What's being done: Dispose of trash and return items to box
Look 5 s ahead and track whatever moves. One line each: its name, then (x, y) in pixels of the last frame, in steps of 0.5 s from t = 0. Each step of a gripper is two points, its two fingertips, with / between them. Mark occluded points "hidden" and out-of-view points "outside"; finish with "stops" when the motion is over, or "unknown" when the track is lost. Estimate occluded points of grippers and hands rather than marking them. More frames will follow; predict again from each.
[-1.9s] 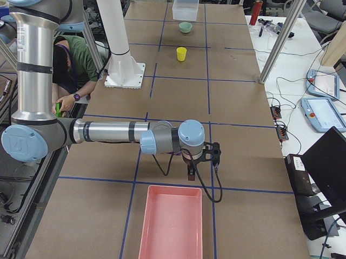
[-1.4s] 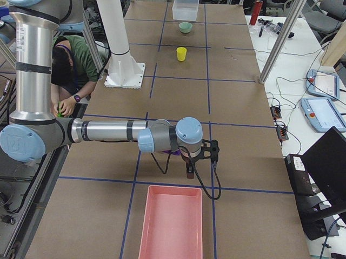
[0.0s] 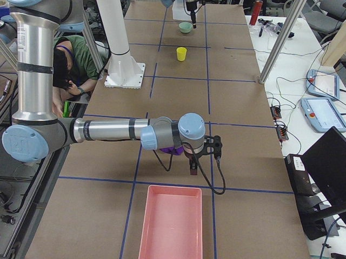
yellow cup: (182, 54) (182, 54) (182, 54) (182, 53) (182, 51) (183, 50) (188, 42) (196, 27) (205, 14) (209, 6) (211, 2)
robot's left gripper: (194, 27)/(195, 30) (188, 39)/(189, 43) (184, 44)/(185, 50) (182, 48)/(182, 53) (181, 50)/(181, 54) (182, 52)/(182, 52) (187, 41)/(187, 42) (197, 27)/(197, 27) (206, 12)/(205, 12) (211, 2)/(211, 2) outside
robot's right gripper: (195, 152)/(195, 171) (195, 152)/(195, 171) (195, 152)/(194, 171) (195, 152)/(195, 171) (195, 152)/(195, 171) (195, 152)/(195, 170) (195, 146)/(194, 164) (187, 138)/(186, 154) (178, 133)/(174, 147) (169, 135)/(165, 148) (164, 142)/(162, 150)

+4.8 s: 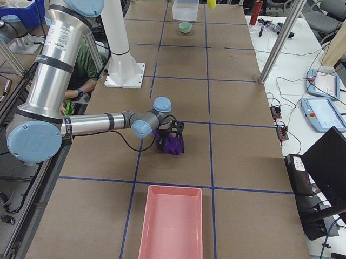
yellow cup: (211, 2) hidden hidden hidden hidden hidden hidden (185, 8) (185, 10) stops
purple cloth: (170, 142) (170, 142) (175, 135) (183, 126) (191, 116) (195, 110) (199, 104) (202, 100) (203, 99) (202, 104) (202, 113)
robot's left gripper: outside outside outside outside outside (187, 1)/(187, 1) (186, 7)/(186, 7) (185, 10)/(185, 10) (186, 11)/(186, 12) (192, 6)/(189, 9) outside/(193, 0)
robot's right gripper: (166, 139)/(162, 150) (163, 144)/(162, 146) (169, 137)/(169, 137) (179, 121)/(178, 121) (188, 101)/(188, 102) (196, 90)/(196, 91) (200, 83)/(200, 84) (201, 82)/(201, 82) (201, 81)/(201, 82) (202, 82)/(201, 83) (201, 89)/(201, 90)

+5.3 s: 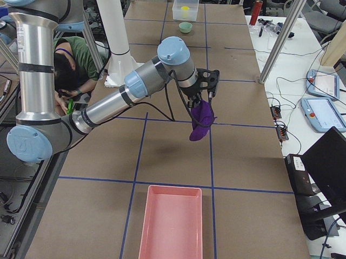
light green bowl: (185, 28) (185, 28) (185, 28) (185, 28) (185, 27) (184, 26) (186, 19) (187, 13) (188, 6) (188, 1) (185, 1)
purple cloth: (202, 120) (201, 137) (196, 148) (192, 158) (187, 177) (182, 196) (175, 219) (171, 233) stops
robot's left gripper: outside/(194, 2) (191, 14)/(190, 18) (188, 21)/(186, 25) (187, 25)/(186, 27) (187, 27)/(187, 27) (184, 26)/(184, 26) (186, 21)/(186, 21) (191, 10)/(191, 11) outside outside outside
robot's right gripper: (201, 102)/(200, 102) (198, 121)/(198, 122) (193, 135)/(192, 136) (189, 145)/(189, 145) (186, 160)/(186, 161) (179, 184)/(179, 185) (171, 207)/(171, 213) (167, 200)/(167, 224) (166, 191)/(166, 215) (175, 172)/(173, 195) (180, 156)/(179, 177)

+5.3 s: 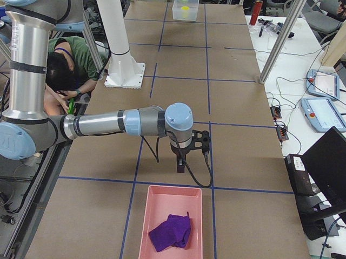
robot's left gripper: outside outside outside outside outside/(197, 2) outside/(194, 2) outside/(191, 1) outside stops
robot's right gripper: (183, 150)/(182, 169) (184, 147)/(184, 165) (183, 148)/(184, 166) (182, 150)/(182, 169) (185, 154)/(184, 172) (199, 158)/(200, 177) (203, 156)/(204, 175) (201, 156)/(201, 175) (191, 156)/(190, 175) stops

